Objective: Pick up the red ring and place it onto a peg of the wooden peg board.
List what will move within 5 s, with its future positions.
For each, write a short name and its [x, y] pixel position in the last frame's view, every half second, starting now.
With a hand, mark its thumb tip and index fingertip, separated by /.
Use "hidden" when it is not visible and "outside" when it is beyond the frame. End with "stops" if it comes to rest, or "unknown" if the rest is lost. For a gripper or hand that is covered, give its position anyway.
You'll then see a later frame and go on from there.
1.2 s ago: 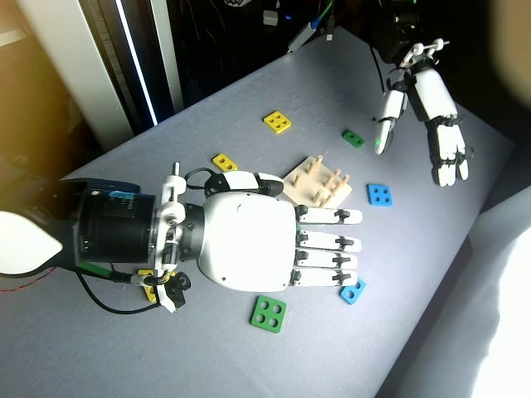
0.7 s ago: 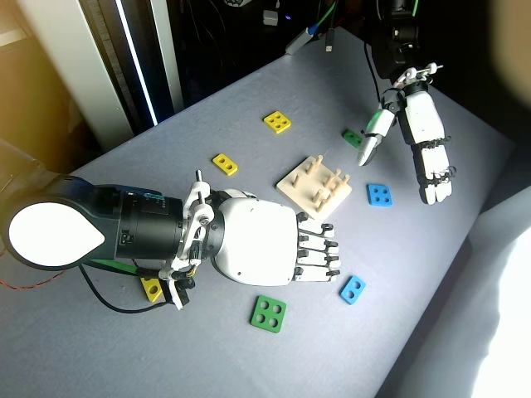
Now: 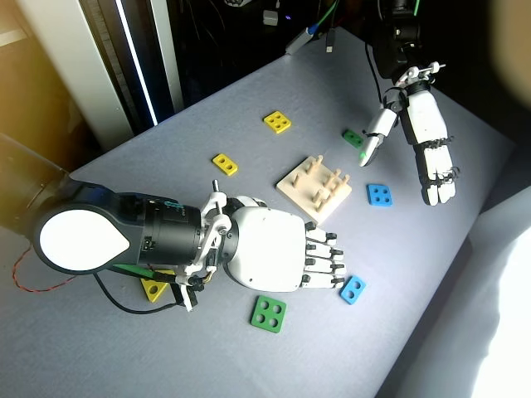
left robot hand: [288, 226]/[334, 240] [288, 230]/[330, 244] [290, 233]/[326, 247] [291, 233]/[325, 246] [292, 234]/[319, 244] [293, 237]/[309, 242] [294, 234]/[309, 238] [301, 192]/[317, 191] [308, 150]/[325, 144] [308, 144]/[325, 137] [312, 148]/[329, 142]

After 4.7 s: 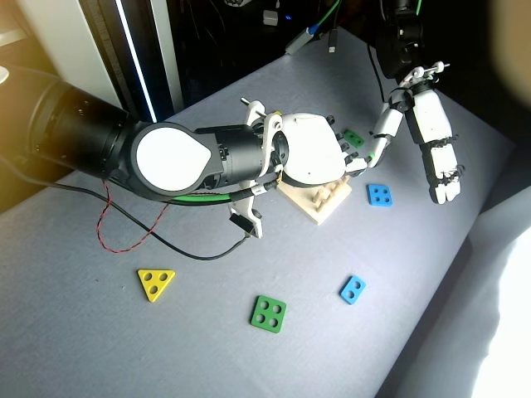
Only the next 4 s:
left robot hand: [309, 143]/[326, 136] [314, 152]/[330, 146] [314, 153]/[329, 147] [313, 154]/[328, 148] [308, 169]/[322, 164] [306, 172]/[322, 167] [303, 170]/[331, 162] [297, 163]/[343, 158] [294, 159]/[348, 157]

